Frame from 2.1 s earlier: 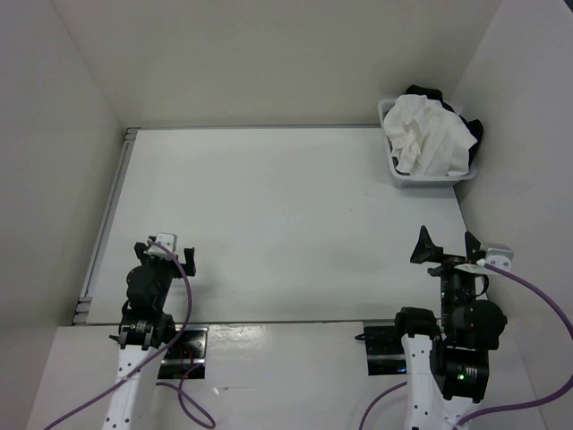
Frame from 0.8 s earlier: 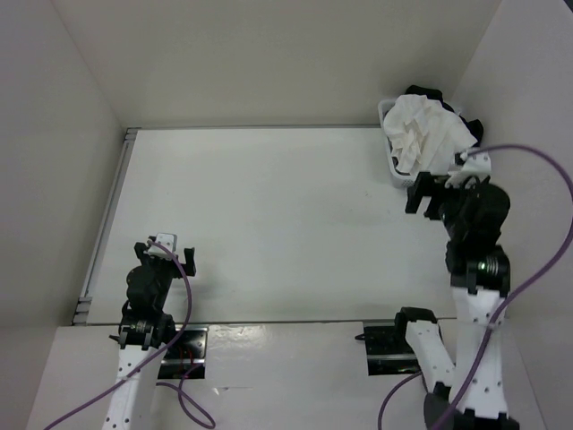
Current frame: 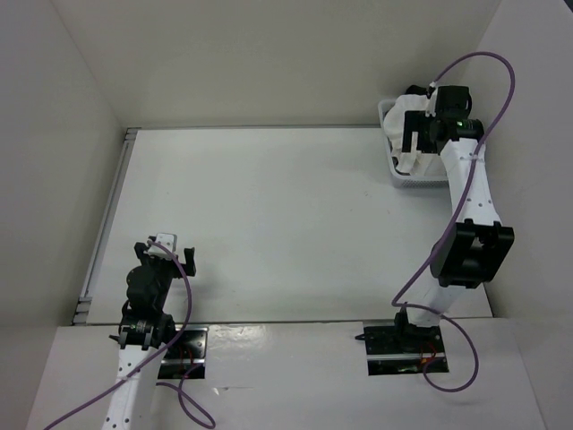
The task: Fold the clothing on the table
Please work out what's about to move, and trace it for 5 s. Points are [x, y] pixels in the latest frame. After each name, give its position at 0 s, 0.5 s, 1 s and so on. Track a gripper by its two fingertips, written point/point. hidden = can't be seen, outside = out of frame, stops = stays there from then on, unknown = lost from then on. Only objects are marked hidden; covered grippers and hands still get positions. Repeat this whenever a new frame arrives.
white pleated skirt: [428, 137] [428, 137] [428, 137] [427, 137] [412, 144] [315, 213] [289, 237] [273, 252] stops
robot's left gripper: [162, 243]/[193, 247] [162, 243]/[193, 247] [162, 243]/[193, 247] [162, 243]/[193, 247] [162, 243]/[193, 247] [162, 243]/[193, 247] [162, 243]/[193, 247] [162, 243]/[193, 247] [161, 242]/[192, 246] [92, 173]/[139, 174] [102, 177]/[142, 174]
robot's right gripper: [407, 147]/[439, 148] [401, 142]/[432, 142] [401, 128]/[428, 128] [408, 124]/[410, 124] [407, 89]/[407, 89] [367, 126]/[403, 110] [373, 187]/[405, 172] [377, 221]/[407, 208] [392, 218]/[425, 211] [393, 218]/[425, 211] [366, 208]/[394, 197]

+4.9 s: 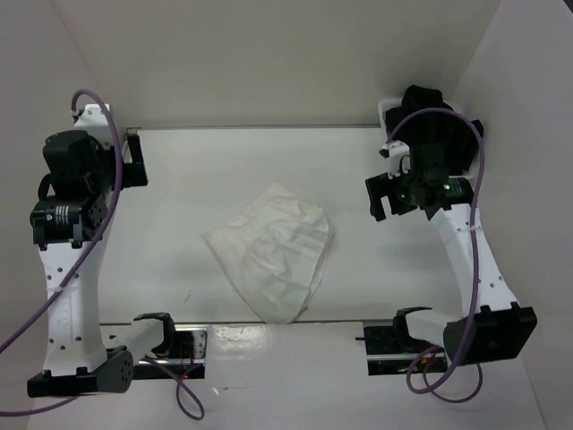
white pleated skirt: [273, 252] [273, 252] [273, 252] [273, 252] [273, 247] [252, 219] stops
robot's left gripper: [100, 164]/[142, 162] [166, 219]/[192, 214] [206, 240]/[229, 241] [203, 248]/[224, 248] [218, 245]/[220, 245] [217, 170]/[228, 174] [192, 168]/[218, 172] [202, 181]/[222, 183] [209, 187]/[224, 189] [211, 182]/[224, 184] [213, 177]/[224, 179]
robot's right gripper: [371, 212]/[400, 200] [340, 201]/[363, 187] [335, 190]/[357, 177] [332, 192]/[353, 179] [335, 200]/[356, 188] [337, 204]/[358, 191] [337, 201]/[359, 187] [335, 201]/[357, 187] stops

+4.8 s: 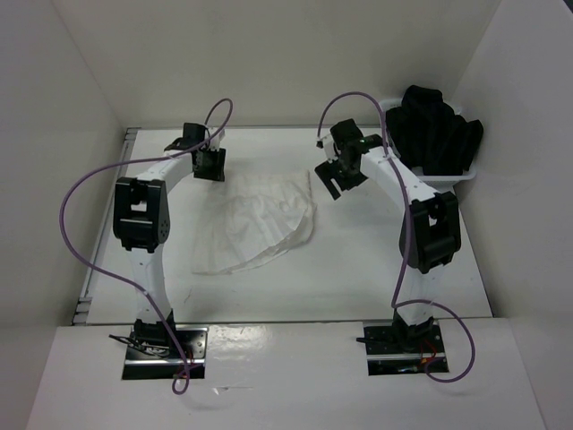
white pleated skirt: [252, 219] [252, 219] [252, 219] [251, 217] [243, 184] [267, 169] [272, 218] [240, 255] [237, 249] [235, 243] [232, 240]
robot's left gripper: [212, 178]/[224, 179] [214, 180]/[223, 181] [215, 178]/[217, 178] [215, 180]/[215, 180] [215, 141]/[215, 141] [292, 139]/[292, 139] [249, 125]/[249, 125] [243, 184]/[243, 184] [224, 178]/[224, 178] [203, 182]/[203, 182] [190, 187]/[190, 187]
robot's right gripper: [335, 198]/[355, 185] [334, 197]/[354, 185] [334, 197]/[353, 185] [324, 187]/[342, 175] [315, 188]/[330, 180] [348, 178]/[366, 171] [348, 179]/[367, 172] [345, 187]/[363, 180] [298, 197]/[314, 182] [253, 224]/[264, 205] [227, 248]/[234, 226]

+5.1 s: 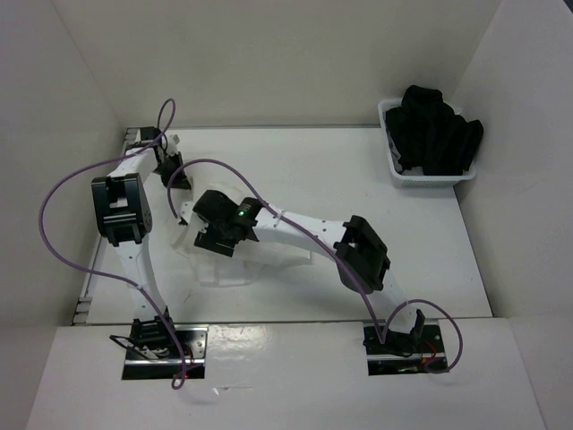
white pleated skirt: [231, 240] [232, 241] [232, 242] [233, 243] [233, 243] [234, 241] [245, 226] [265, 214] [291, 213] [299, 212] [301, 211]
robot's left gripper: [191, 188]/[191, 188] [195, 192]/[195, 192] [196, 193]/[196, 193] [196, 194]/[196, 194] [196, 195]/[196, 195] [196, 195]/[196, 195] [197, 197]/[197, 197] [205, 201]/[205, 201] [197, 195]/[211, 194] [210, 188]/[229, 189] [235, 206]/[248, 208]
robot's right gripper: [223, 248]/[229, 226] [214, 255]/[219, 233] [216, 269]/[220, 247] [217, 270]/[221, 248] [224, 260]/[227, 248] [229, 248]/[229, 248] [231, 184]/[231, 184] [290, 173]/[290, 173] [331, 174]/[331, 174] [337, 177]/[351, 172] [333, 171]/[347, 165]

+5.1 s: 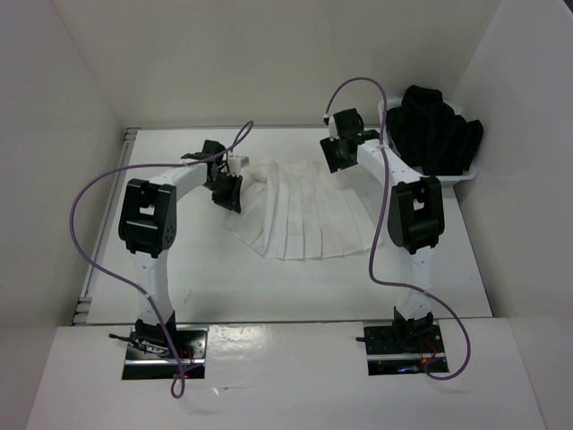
white pleated skirt: [301, 211] [294, 221] stops
robot's left gripper: [239, 211]/[240, 212] [232, 222]/[233, 222] [219, 210]/[234, 215] [229, 203]/[243, 200] [225, 199]/[234, 194] [224, 194]/[231, 188] [226, 192]/[232, 186] [229, 192]/[234, 186] [233, 193]/[237, 189] stops
robot's right gripper: [332, 170]/[347, 164] [331, 168]/[346, 162] [327, 166]/[341, 160] [327, 170]/[342, 165] [328, 173]/[342, 167] [327, 173]/[342, 168] [326, 173]/[341, 167] [321, 166]/[335, 160] [322, 157]/[338, 153] [313, 152]/[328, 148] [306, 164]/[320, 160]

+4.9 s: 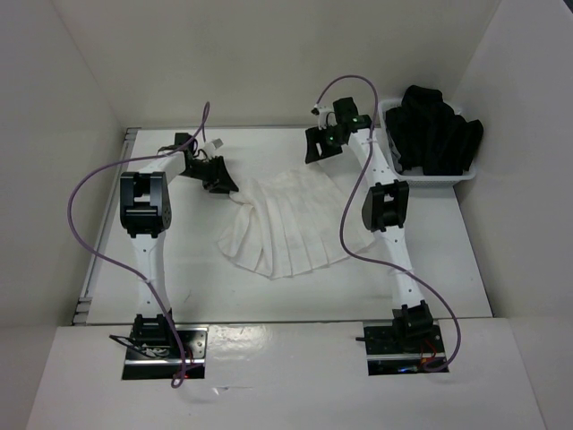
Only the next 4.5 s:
white pleated skirt: [293, 223] [293, 223] [294, 224] [291, 211] [285, 184] [281, 166] [280, 162] [278, 157] [279, 182] [280, 217]
robot's left gripper: [234, 193]/[238, 191] [235, 193]/[240, 191] [237, 194]/[241, 192] [238, 190]/[238, 190] [234, 137]/[234, 137] [219, 134]/[219, 134] [221, 146]/[221, 146] [224, 123]/[224, 123] [219, 148]/[219, 148] [215, 175]/[215, 175]
robot's right gripper: [306, 163]/[320, 158] [308, 164]/[318, 160] [309, 168]/[314, 167] [306, 168]/[306, 168] [308, 118]/[308, 118] [333, 142]/[333, 142] [338, 130]/[338, 130] [329, 109]/[329, 109] [333, 128]/[333, 128] [327, 160]/[327, 160]

